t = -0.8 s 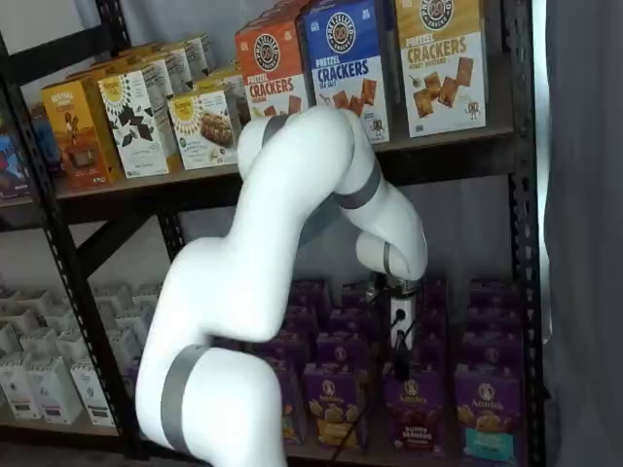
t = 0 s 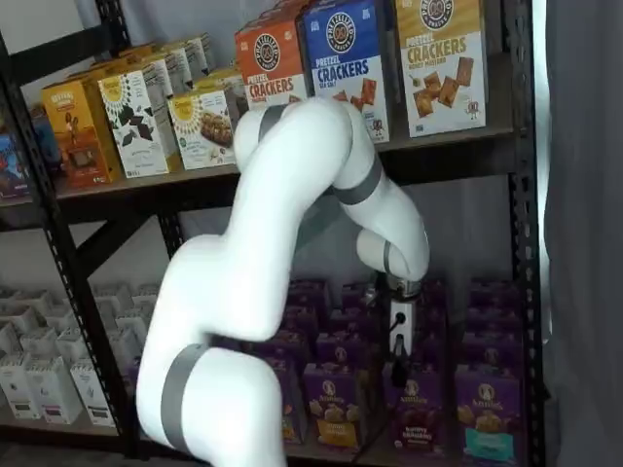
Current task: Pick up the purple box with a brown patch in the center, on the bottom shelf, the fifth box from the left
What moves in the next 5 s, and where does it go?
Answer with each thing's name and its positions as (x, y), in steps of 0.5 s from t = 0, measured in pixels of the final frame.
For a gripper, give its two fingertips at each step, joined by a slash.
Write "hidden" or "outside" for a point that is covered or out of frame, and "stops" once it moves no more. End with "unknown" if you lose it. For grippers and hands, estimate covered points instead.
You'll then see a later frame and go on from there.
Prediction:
purple Annie's box with brown patch: (414, 408) (414, 408) (414, 408) (414, 408) (414, 408) (414, 408) (414, 408) (413, 409) (411, 412) (405, 415) (385, 415)
gripper: (399, 381)/(404, 354) (401, 379)/(405, 353) (404, 376)/(408, 351) (409, 382)/(413, 357) (411, 389)/(415, 363) (414, 394)/(417, 369) (413, 392)/(415, 374) (414, 390)/(415, 378) (413, 390)/(415, 378) (405, 391)/(406, 380) (387, 398)/(389, 385)

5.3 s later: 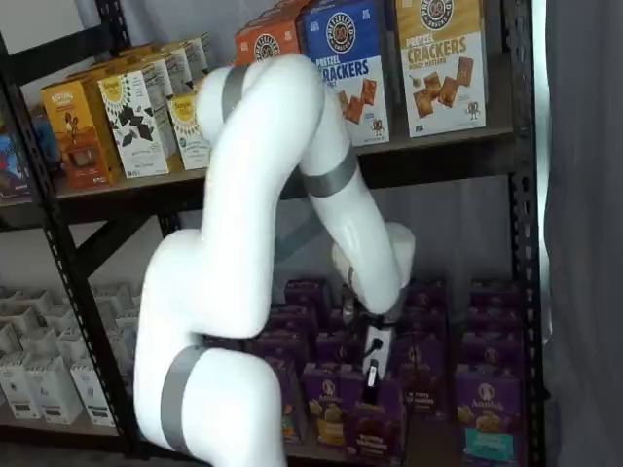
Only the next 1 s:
purple Annie's box with brown patch: (374, 415) (351, 415) (346, 405)
gripper: (369, 398)/(372, 383) (347, 399)/(351, 383) (341, 388)/(345, 371)

